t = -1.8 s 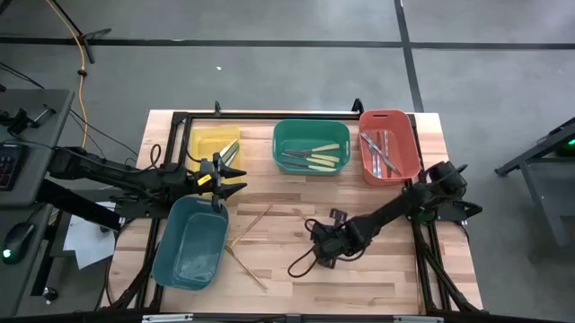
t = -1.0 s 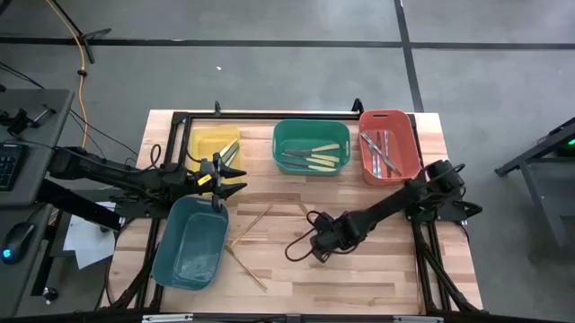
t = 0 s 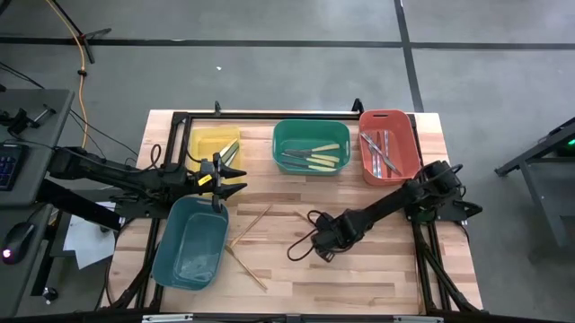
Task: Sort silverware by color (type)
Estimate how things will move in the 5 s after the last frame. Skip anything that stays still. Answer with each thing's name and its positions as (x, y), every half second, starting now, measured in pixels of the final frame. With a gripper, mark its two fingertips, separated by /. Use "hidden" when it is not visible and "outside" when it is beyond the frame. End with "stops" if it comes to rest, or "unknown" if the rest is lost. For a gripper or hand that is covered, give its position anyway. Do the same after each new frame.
robot's right gripper: (334, 239)/(335, 239) (335, 233)/(335, 233) (335, 230)/(335, 230) (336, 229)/(336, 229) (336, 226)/(336, 226) (329, 232)/(335, 226) (331, 223)/(335, 214) (334, 216)/(335, 207) (336, 217)/(336, 215) (335, 215)/(335, 215) (329, 214)/(329, 213)

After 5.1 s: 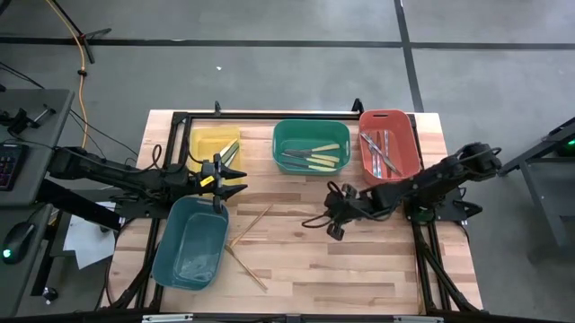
slim gold utensil: (251, 226) (251, 226) (251, 226) (251, 226) (251, 226) (251, 226) (251, 226) (251, 226) (251, 224) (254, 217) (258, 214)
robot's left gripper: (247, 176)/(248, 186) (247, 176)/(248, 186) (247, 176)/(248, 186) (247, 175)/(248, 185) (247, 176)/(248, 186) (260, 183)/(261, 194) (263, 204)/(267, 213) (259, 210)/(264, 218) (257, 211)/(259, 215) (262, 211)/(262, 212) (281, 208)/(281, 208)
robot's right gripper: (325, 214)/(325, 214) (322, 216)/(322, 216) (313, 202)/(313, 202) (302, 194)/(302, 193) (302, 195)/(302, 194) (302, 194)/(302, 193) (302, 194)/(302, 193) (302, 192)/(303, 191) stops

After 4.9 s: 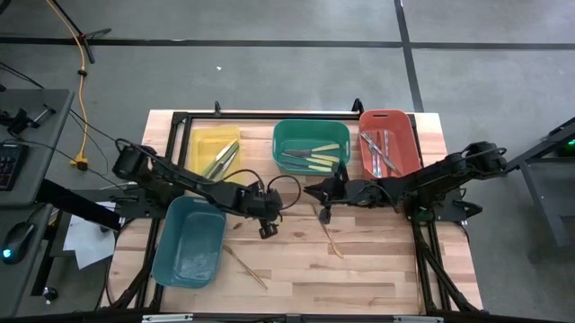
slim gold utensil: (257, 214) (261, 214) hidden hidden hidden (244, 213) (213, 244) (208, 251) (200, 245) stops
robot's left gripper: (275, 211)/(275, 211) (290, 201)/(290, 201) (273, 185)/(273, 185) (274, 183)/(274, 183) (274, 184)/(274, 184) (267, 204)/(267, 204) (228, 244)/(228, 244) (220, 257)/(220, 257) (213, 248)/(212, 248) (203, 253)/(203, 253) (204, 252)/(202, 254)

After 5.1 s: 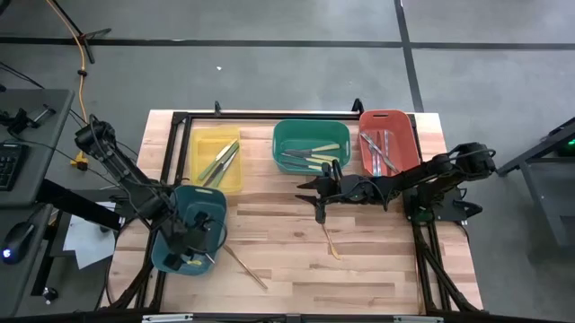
robot's left gripper: (205, 251)/(203, 254) (213, 251)/(210, 256) (251, 212)/(251, 217) (275, 194)/(275, 200) stops
robot's right gripper: (296, 195)/(297, 188) (296, 195)/(297, 188) (295, 195)/(296, 188) (296, 196)/(297, 188) (294, 197)/(294, 189) (294, 197)/(294, 190) (305, 218)/(307, 212) (315, 222)/(319, 218) (316, 221)/(320, 217) stops

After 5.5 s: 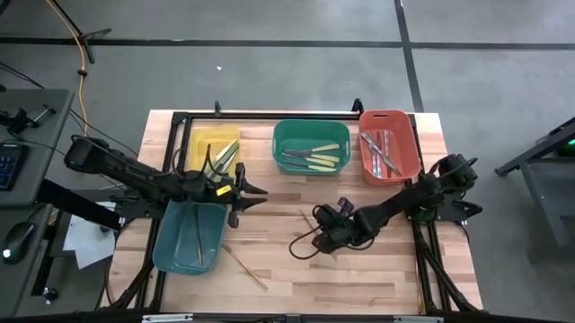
slim gold utensil: (319, 236) (319, 236) (319, 237) (319, 237) (319, 237) (316, 236) (318, 236) (326, 235) (319, 231) (306, 235) (301, 238)
robot's right gripper: (318, 220)/(318, 220) (321, 241)/(321, 241) (319, 248)/(322, 242) (318, 244)/(324, 236) (319, 242)/(325, 235) (320, 243)/(324, 238) (322, 240)/(322, 240) (328, 232)/(328, 232) (328, 231)/(328, 231) (317, 225)/(317, 225) (309, 228)/(309, 228)

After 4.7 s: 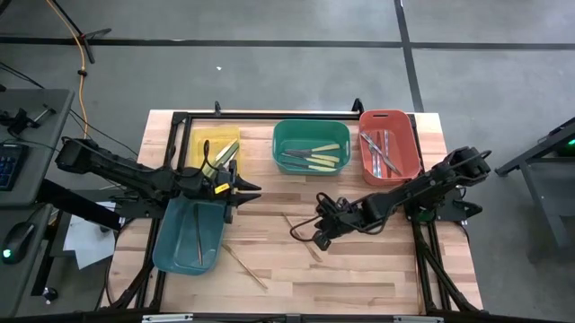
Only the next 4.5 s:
robot's left gripper: (261, 190)/(261, 195) (278, 203)/(278, 203) (287, 211)/(287, 211) (286, 211)/(286, 211) (284, 210)/(284, 210) (284, 216)/(284, 216) (282, 226)/(282, 226) (282, 227)/(282, 227) (280, 234)/(280, 234) (280, 232)/(280, 232)
robot's right gripper: (316, 226)/(316, 226) (309, 231)/(309, 231) (330, 229)/(330, 229) (332, 233)/(332, 233) (321, 241)/(323, 237) (319, 241)/(323, 230) stops

